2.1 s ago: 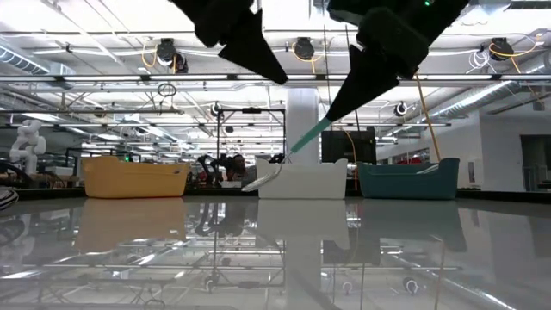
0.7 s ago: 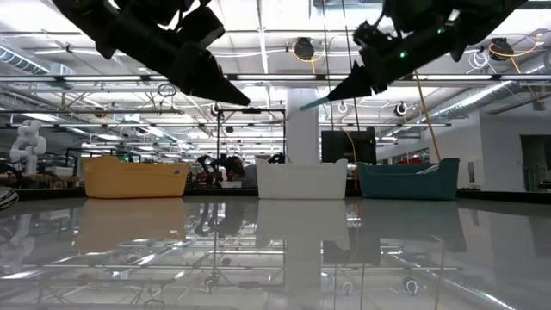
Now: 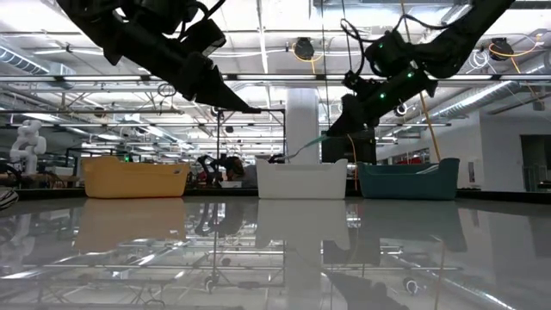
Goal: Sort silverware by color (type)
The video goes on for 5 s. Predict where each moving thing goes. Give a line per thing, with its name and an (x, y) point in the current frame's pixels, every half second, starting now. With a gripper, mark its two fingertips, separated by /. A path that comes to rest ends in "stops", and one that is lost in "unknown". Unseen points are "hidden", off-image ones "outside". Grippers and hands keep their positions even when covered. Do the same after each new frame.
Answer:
fork with teal handle: (301, 149) (298, 160) (300, 167) hidden hidden hidden hidden hidden hidden hidden hidden
robot's left gripper: (248, 108)/(248, 109) (244, 126)/(244, 126) (245, 132)/(245, 133) (245, 131)/(246, 132) (241, 137)/(241, 138) (215, 162)/(214, 163) (155, 167)/(130, 164) (30, 128)/outside outside outside outside
robot's right gripper: (327, 132)/(329, 132) (320, 146)/(322, 146) (320, 146)/(323, 145) (319, 145)/(323, 145) (314, 108)/(316, 111) (365, 70)/(352, 83) (384, 59)/(368, 73) (343, 28)/(332, 48) outside/(322, 19) outside outside

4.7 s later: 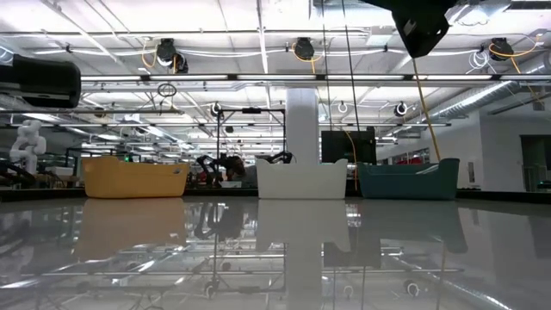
fork with dark handle: hidden hidden hidden hidden (189, 55) (184, 80) (175, 104) (163, 132) (153, 153) hidden hidden
robot's left gripper: outside outside outside (105, 113)/(105, 113) (186, 61)/(186, 61) (198, 75)/(198, 75) (178, 98)/(178, 98) (161, 135)/(161, 135) (146, 157)/(146, 157) (140, 158)/(141, 159) (140, 157)/(144, 159)
robot's right gripper: outside outside outside outside (392, 15)/(379, 22) (382, 74)/(373, 70) (384, 109)/(376, 101) (383, 112)/(375, 104) (375, 110)/(369, 102) (367, 107)/(362, 99) (363, 102)/(358, 94)

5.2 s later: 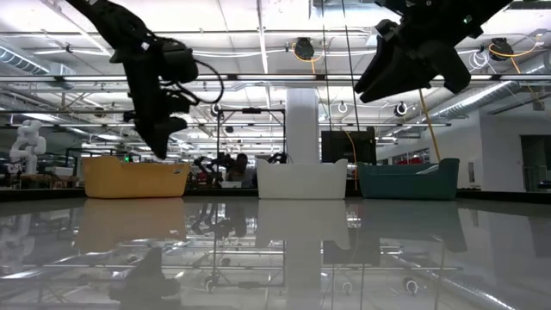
robot's left gripper: (158, 157)/(161, 159) (209, 149)/(210, 149) (209, 136)/(209, 136) (200, 124)/(200, 124) (193, 123)/(193, 123) (169, 146)/(169, 146) (168, 140)/(168, 140) (162, 118)/(162, 118) (158, 105)/(158, 105) (145, 98)/(145, 98) (141, 93)/(141, 92)
robot's right gripper: (361, 99)/(356, 91) (348, 72)/(344, 70) (351, 74)/(350, 74) (366, 105)/(366, 105) (387, 124)/(387, 124) (394, 128)/(394, 128) (398, 130)/(398, 130) (401, 124)/(401, 124) (401, 119)/(401, 119) (407, 106)/(407, 106) (417, 109)/(417, 109)

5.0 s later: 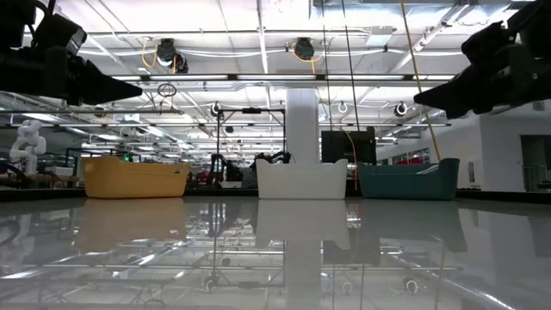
robot's left gripper: (141, 93)/(141, 92) (141, 93)/(141, 93) (137, 90)/(137, 90) (137, 87)/(137, 86) (135, 88)/(135, 88) (134, 82)/(134, 82) stops
robot's right gripper: (417, 109)/(417, 109) (428, 100)/(428, 101) (429, 103)/(428, 103) (429, 103)/(428, 103) (429, 103)/(428, 103) (429, 103)/(428, 103) (429, 103)/(428, 103) (432, 100)/(431, 100) stops

